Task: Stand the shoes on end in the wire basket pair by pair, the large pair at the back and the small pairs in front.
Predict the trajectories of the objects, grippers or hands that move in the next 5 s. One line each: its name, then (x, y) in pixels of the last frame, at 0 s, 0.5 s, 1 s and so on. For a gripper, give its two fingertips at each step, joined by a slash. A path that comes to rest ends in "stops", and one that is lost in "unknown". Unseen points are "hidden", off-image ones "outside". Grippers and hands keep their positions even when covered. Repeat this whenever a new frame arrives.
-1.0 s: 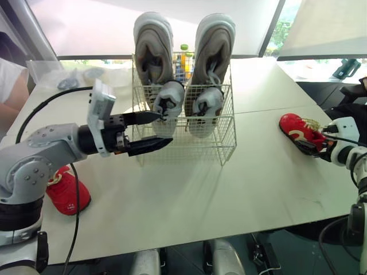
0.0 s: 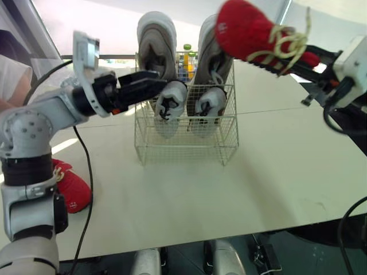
small red shoe: (264, 39) (204, 76) (192, 85) (201, 71) (210, 60) (208, 57) (205, 72) (213, 108) (216, 126) (216, 130) (217, 130)
left gripper: (167, 83)/(159, 73) (175, 76)/(166, 68) (175, 81)/(169, 79) (179, 70)/(171, 73) (185, 64)/(176, 69) (184, 61)/(177, 67) (181, 77)/(173, 78) (169, 99)/(159, 89) (164, 107)/(153, 93) (151, 109)/(137, 96) (119, 113)/(100, 103)
right gripper: (251, 61)/(265, 41) (210, 91)/(213, 74) (196, 93)/(198, 78) (207, 85)/(209, 80) (211, 57)/(211, 73) (208, 49)/(208, 65) (204, 67)/(207, 75) (208, 108)/(211, 100) (208, 136)/(211, 112) (215, 134)/(222, 98) (241, 100)/(251, 58)

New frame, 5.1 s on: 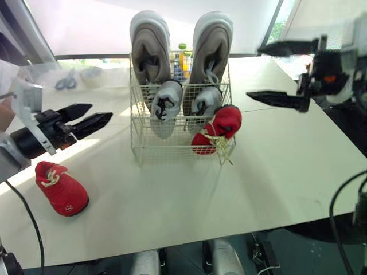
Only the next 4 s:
small red shoe: (62, 189) (62, 189) (62, 189) (62, 189) (60, 139) (98, 74) (154, 96) (166, 110) (170, 124)
left gripper: (113, 114)/(92, 105) (87, 136)/(71, 133) (60, 158)/(50, 162) (50, 178)/(40, 183) (60, 134)/(52, 134) (97, 72)/(88, 67) (153, 78)/(145, 75) (163, 96)/(155, 91) (165, 119)/(156, 110)
right gripper: (246, 93)/(257, 50) (231, 101)/(236, 57) (215, 109)/(214, 64) (207, 114)/(204, 68) (212, 110)/(209, 64) (214, 109)/(211, 62) stops

